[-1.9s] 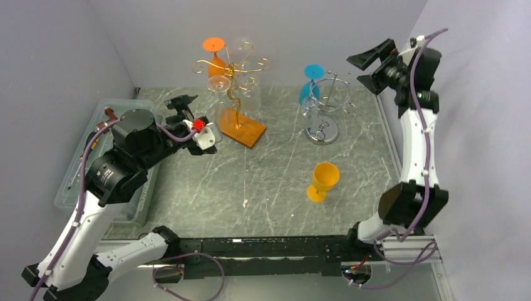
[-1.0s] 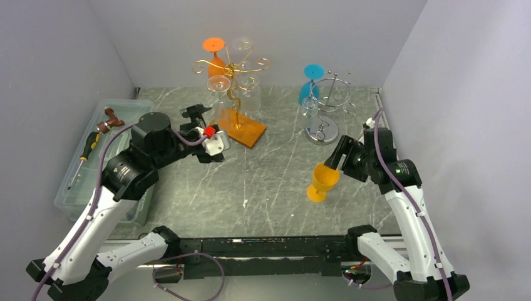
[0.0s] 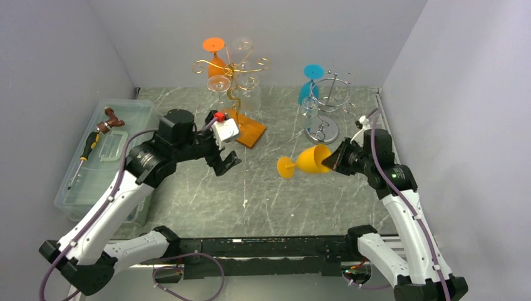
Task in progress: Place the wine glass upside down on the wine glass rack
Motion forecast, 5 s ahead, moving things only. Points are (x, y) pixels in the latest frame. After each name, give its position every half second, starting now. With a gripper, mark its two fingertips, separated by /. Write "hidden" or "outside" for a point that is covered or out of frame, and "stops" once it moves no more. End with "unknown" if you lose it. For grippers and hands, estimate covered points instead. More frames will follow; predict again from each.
yellow wine glass: (307, 161) (300, 143) (298, 140) (282, 146) (258, 165) (250, 167) (250, 163) (255, 154) (277, 121) (312, 73) (364, 52)
robot's left gripper: (229, 134)/(241, 160) (253, 139)/(266, 155) (265, 141)/(268, 144) (259, 125)/(259, 125) (241, 135)/(241, 135) (245, 156)/(245, 156) (247, 152)/(247, 152) (249, 146)/(247, 148) (235, 127)/(232, 146) (205, 80)/(220, 114) (208, 87)/(227, 115)
robot's right gripper: (324, 161)/(324, 161) (316, 140)/(316, 140) (315, 138)/(315, 138) (303, 153)/(316, 151) (302, 159)/(312, 155) (264, 142)/(269, 146) (255, 144)/(257, 145) (254, 148)/(254, 148) (284, 113)/(284, 113) (316, 55)/(316, 55) (372, 38)/(372, 38)

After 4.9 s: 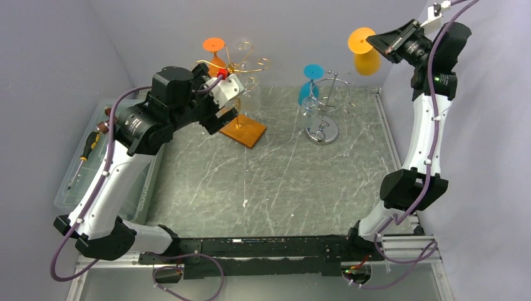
yellow wine glass: (364, 51) (366, 63) (368, 76) (360, 85) (364, 96) (360, 119) (357, 120) (354, 118) (349, 121) (343, 124) (341, 124)
robot's left gripper: (208, 86)/(227, 114) (208, 96)/(226, 123) (208, 102)/(226, 128) (207, 108)/(224, 134) (207, 109)/(225, 135) (209, 110)/(226, 136) stops
robot's right gripper: (368, 38)/(368, 38) (379, 45)/(379, 45) (368, 64)/(368, 64) (362, 72)/(362, 72) (366, 82)/(366, 82) (366, 103)/(366, 103) (362, 104)/(362, 104) (358, 102)/(358, 102) (354, 106)/(354, 106) (351, 101)/(355, 112) (351, 103)/(361, 121)

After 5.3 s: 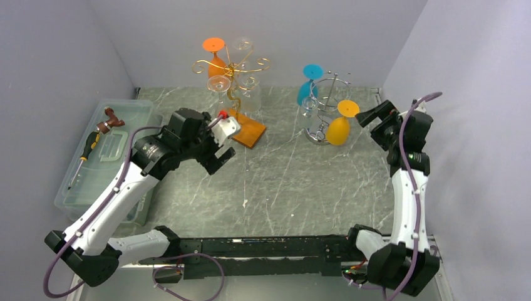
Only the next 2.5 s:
robot's left gripper: (208, 137)/(224, 160) (177, 145)/(199, 155) (175, 154)/(196, 159) (177, 148)/(197, 150) (178, 150)/(198, 153) (177, 145)/(197, 149)
robot's right gripper: (358, 115)/(373, 131) (367, 146)/(385, 163) (369, 150)/(386, 166) (365, 151)/(382, 166) (355, 149)/(376, 159) (348, 140)/(370, 148)

